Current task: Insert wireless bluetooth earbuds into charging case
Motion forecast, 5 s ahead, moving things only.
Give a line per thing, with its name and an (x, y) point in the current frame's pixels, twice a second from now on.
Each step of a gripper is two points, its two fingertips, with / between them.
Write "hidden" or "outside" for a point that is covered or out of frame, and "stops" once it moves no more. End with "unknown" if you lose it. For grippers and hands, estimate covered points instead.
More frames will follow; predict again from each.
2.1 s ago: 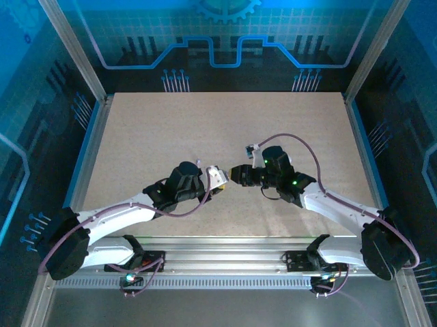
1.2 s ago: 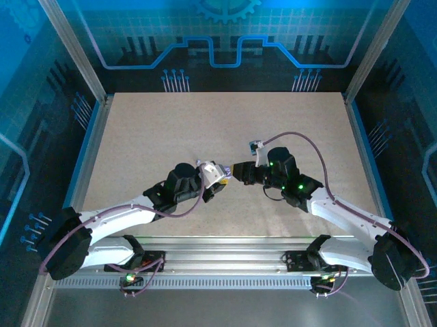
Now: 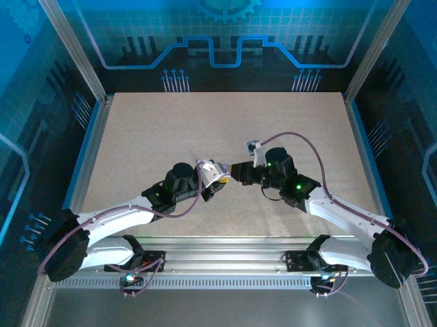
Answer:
purple charging case: (224, 170) (223, 170) (223, 170) (224, 170) (227, 173) (230, 174) (222, 167) (197, 155) (179, 160) stops
purple earbud: (228, 171) (227, 171) (226, 171) (226, 171) hidden (234, 191) hidden (214, 198) stops
robot's left gripper: (224, 173)/(226, 177) (224, 173)/(227, 177) (224, 172)/(227, 176) (225, 173)/(227, 177) (227, 176)/(229, 180) (231, 179)/(233, 183) (224, 170)/(227, 174) (192, 159)/(196, 161) (176, 164)/(180, 166) stops
robot's right gripper: (232, 167)/(235, 166) (230, 167)/(234, 167) (229, 167)/(233, 166) (230, 168)/(235, 168) (233, 171)/(238, 172) (239, 178)/(242, 180) (241, 182)/(247, 183) (224, 188)/(232, 192) (215, 198)/(223, 201) (213, 196)/(220, 199) (217, 196)/(221, 198)

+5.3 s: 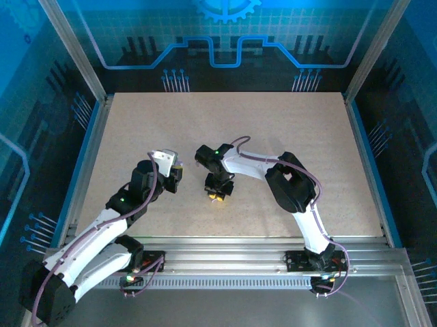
purple charging case: (176, 162) (181, 169) (197, 173) (206, 174) (212, 176) (213, 177) (212, 177) (210, 176) stops
purple earbud: (214, 198) (216, 198) (221, 178) hidden hidden hidden hidden hidden hidden hidden hidden
robot's left gripper: (174, 166)/(178, 168) (179, 172)/(183, 174) (197, 177)/(200, 180) (208, 176)/(210, 179) (212, 177)/(214, 181) (215, 179)/(217, 183) (215, 178)/(216, 183) stops
robot's right gripper: (218, 197)/(220, 198) (220, 195)/(223, 196) (225, 174)/(228, 175) (228, 163)/(232, 164) (225, 163)/(228, 162) (220, 167)/(223, 165) (219, 172)/(222, 169) (216, 172)/(218, 170) (215, 170)/(218, 168) stops

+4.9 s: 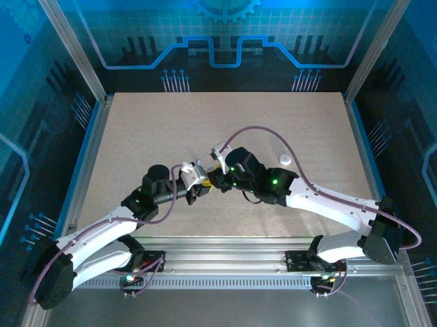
purple charging case: (208, 175) (207, 172) (207, 169) (208, 167) (209, 166) (210, 166) (210, 167) (210, 166) (209, 166) (206, 163) (206, 163)
purple earbud: hidden hidden (272, 203) (289, 203) (296, 203) stops
robot's left gripper: (212, 176)/(214, 181) (212, 174)/(215, 179) (211, 168)/(214, 172) (208, 168)/(211, 172) (208, 169)/(211, 172) (209, 169)/(212, 173) (209, 170)/(212, 173) (209, 170)/(212, 173) (208, 169)/(211, 173) (205, 166)/(208, 170) (204, 165)/(207, 169)
robot's right gripper: (212, 171)/(218, 168) (211, 170)/(218, 166) (220, 161)/(227, 159) (262, 169)/(271, 172) (293, 193)/(302, 199) (291, 193)/(299, 198) (291, 194)/(298, 198) (285, 197)/(291, 200) (289, 187)/(297, 194) (297, 189)/(300, 201) (300, 196)/(301, 206)

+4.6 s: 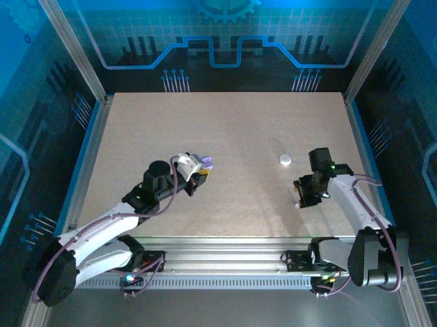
purple charging case: (206, 163) (206, 163) (206, 163) (206, 163) (206, 163) (212, 168) (219, 173) (224, 177) (224, 174) (223, 169) (222, 166)
purple earbud: (296, 203) (296, 203) (296, 203) (296, 203) hidden hidden hidden (263, 174) hidden hidden hidden
robot's left gripper: (205, 166)/(207, 169) (204, 165)/(207, 169) (204, 165)/(207, 169) (204, 165)/(207, 169) (204, 165)/(206, 169) (206, 169)/(209, 172) (216, 174)/(218, 178) (223, 178)/(225, 183) (223, 175)/(224, 180) (222, 170)/(223, 175) (222, 167)/(224, 172)
robot's right gripper: (299, 192)/(301, 203) (300, 196)/(301, 207) (299, 202)/(299, 211) (299, 202)/(298, 209) (298, 202)/(298, 206) (296, 200)/(297, 204) (282, 191)/(283, 194) (263, 165)/(266, 168) (250, 152)/(254, 153) (237, 156)/(241, 155) (230, 159)/(235, 158)

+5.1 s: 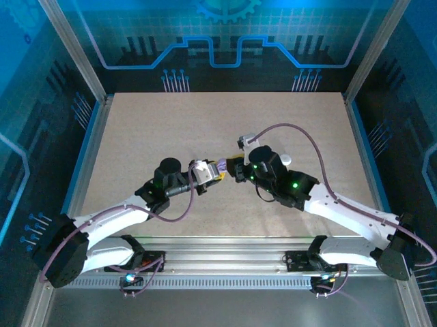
robot's right gripper: (231, 158)/(237, 157) (252, 163)/(259, 164) (268, 169)/(278, 169) (266, 174)/(276, 176) (264, 175)/(272, 177) (263, 181)/(270, 182) (267, 182)/(274, 183) (275, 181)/(283, 185) (274, 182)/(279, 185) stops

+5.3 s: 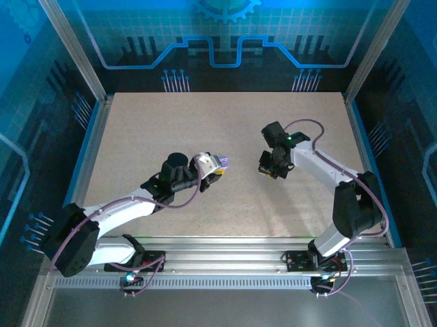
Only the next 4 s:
robot's right gripper: (266, 173)/(269, 174) (249, 161)/(252, 162) (235, 153)/(238, 153) (229, 155)/(232, 155) (230, 158)/(233, 157) (229, 158)/(232, 157) (231, 155)/(234, 154) (229, 156)/(233, 156) (228, 157)/(231, 156)

